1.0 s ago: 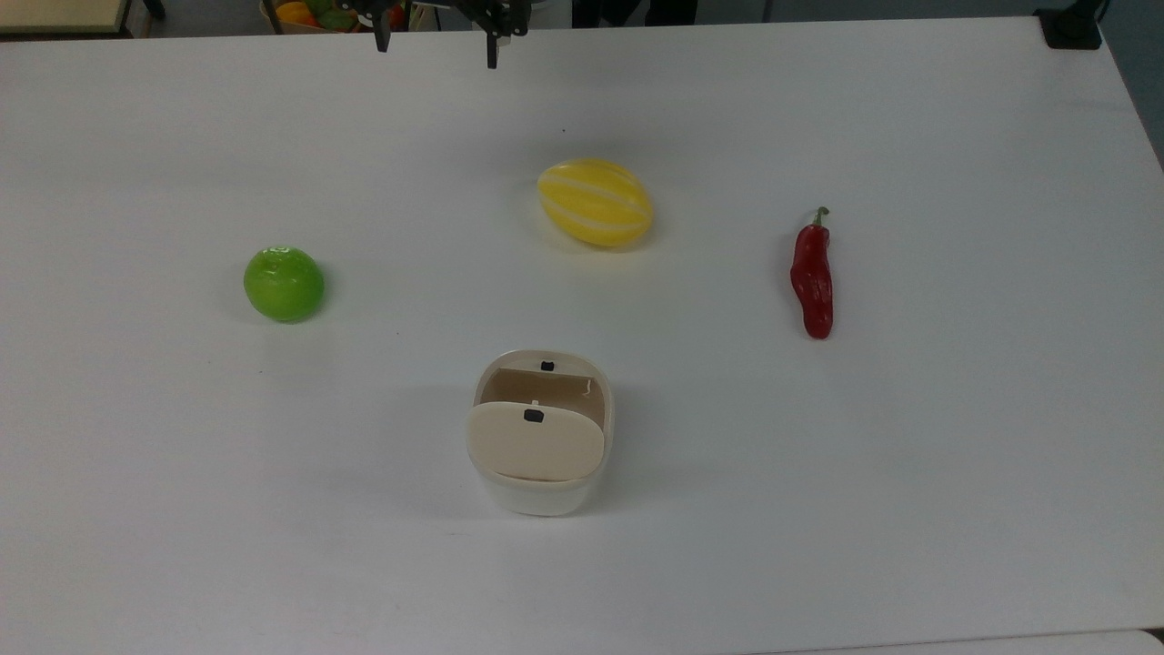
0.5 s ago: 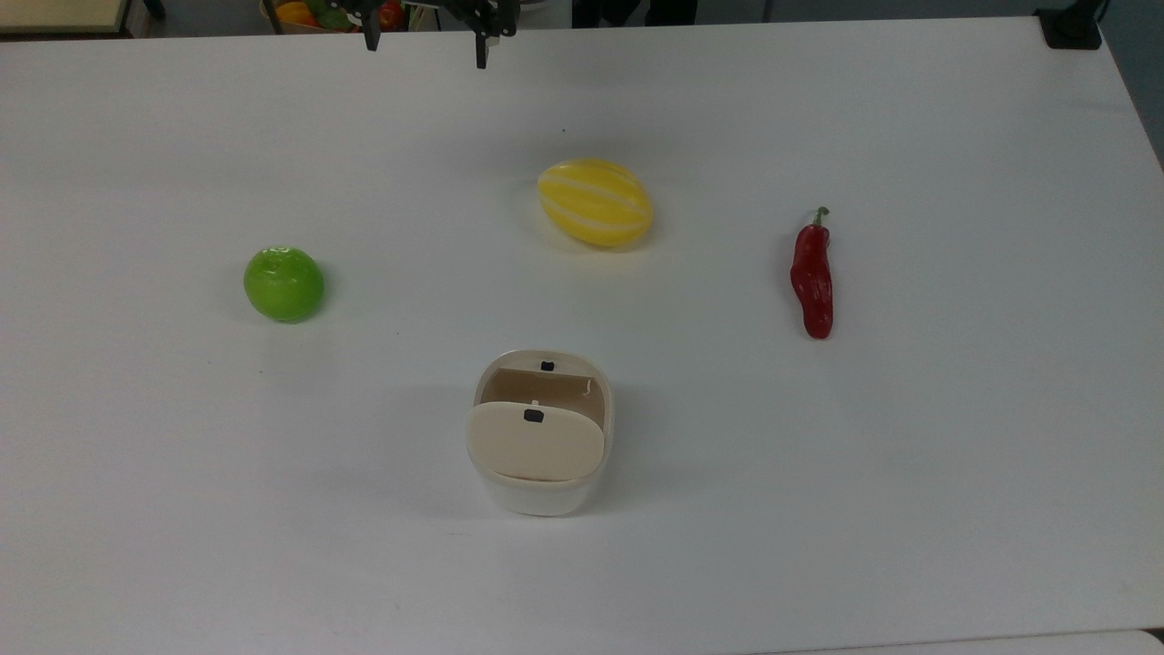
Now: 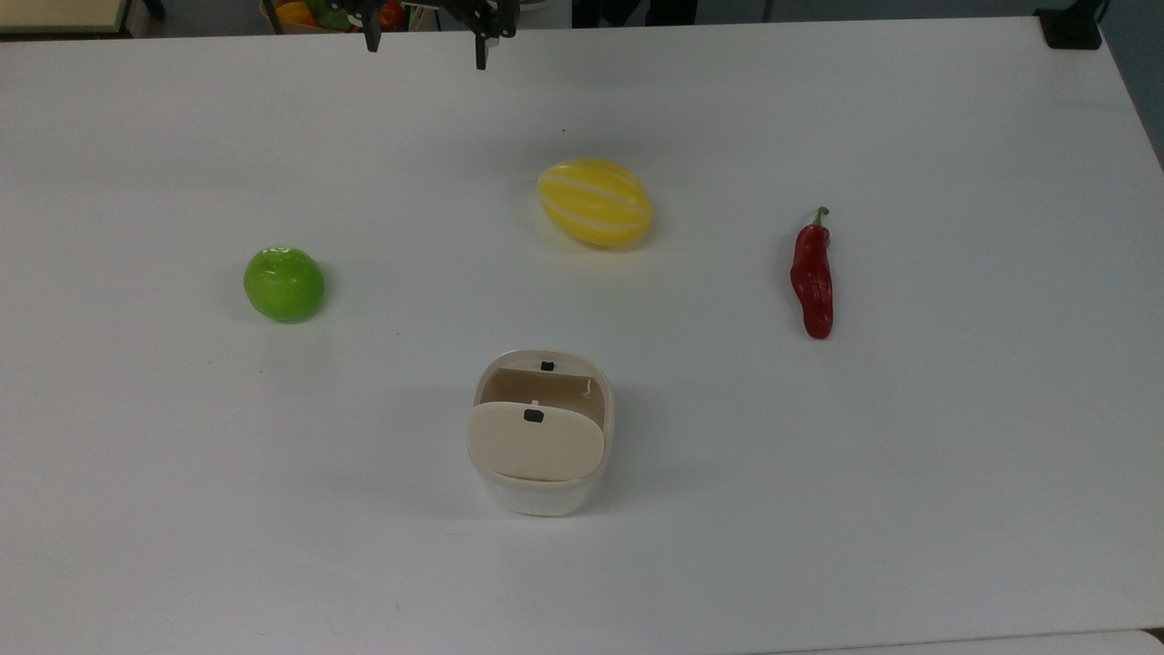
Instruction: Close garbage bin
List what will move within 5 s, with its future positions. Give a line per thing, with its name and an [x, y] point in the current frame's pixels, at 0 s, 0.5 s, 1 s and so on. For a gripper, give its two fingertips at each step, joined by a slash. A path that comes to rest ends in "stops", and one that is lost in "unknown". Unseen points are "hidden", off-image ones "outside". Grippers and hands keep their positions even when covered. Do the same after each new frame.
gripper: [382, 51]/[479, 67] [413, 67]/[452, 73] [432, 72]/[433, 72] [437, 108]/[438, 108] [435, 185]/[436, 185] [431, 266]/[432, 266] [477, 371]/[478, 371] [501, 416]/[502, 416] [502, 429]/[503, 429] [516, 424]/[517, 424] [517, 413]/[518, 413]

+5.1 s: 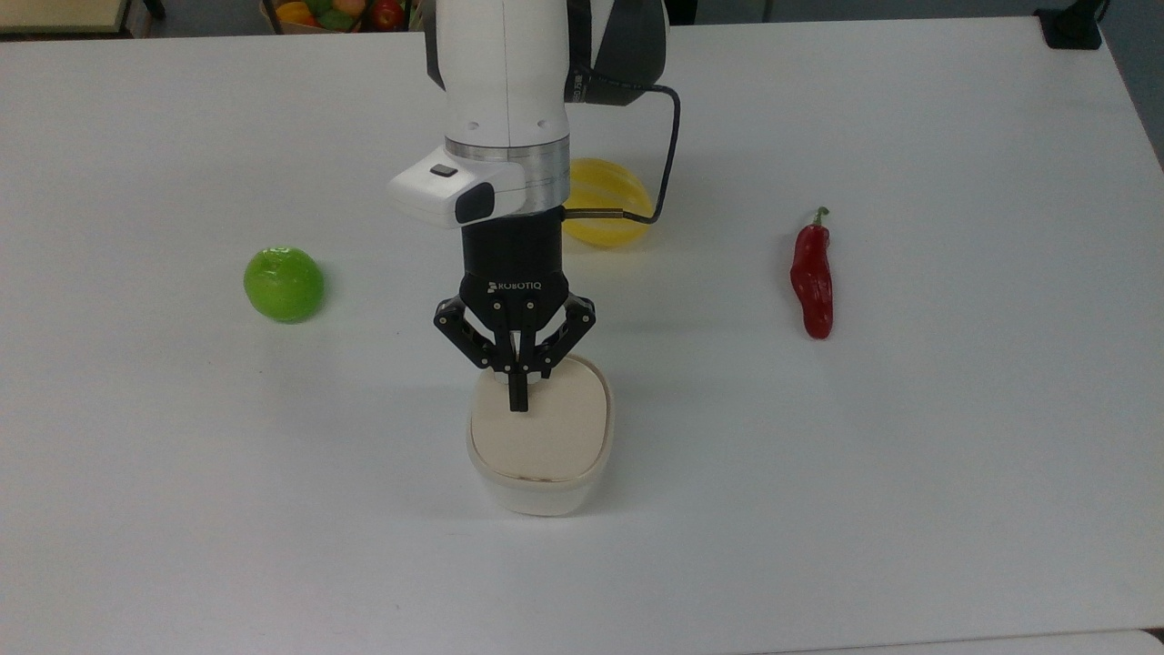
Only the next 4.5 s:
gripper: [519, 409]/[520, 409] [539, 384]/[540, 384] [552, 378]/[553, 378] [545, 380]/[546, 380] [546, 380]/[547, 380] [546, 380]/[547, 380] [546, 380]/[547, 380] [547, 370]/[548, 370] [522, 249]/[523, 249] [485, 118]/[487, 119]

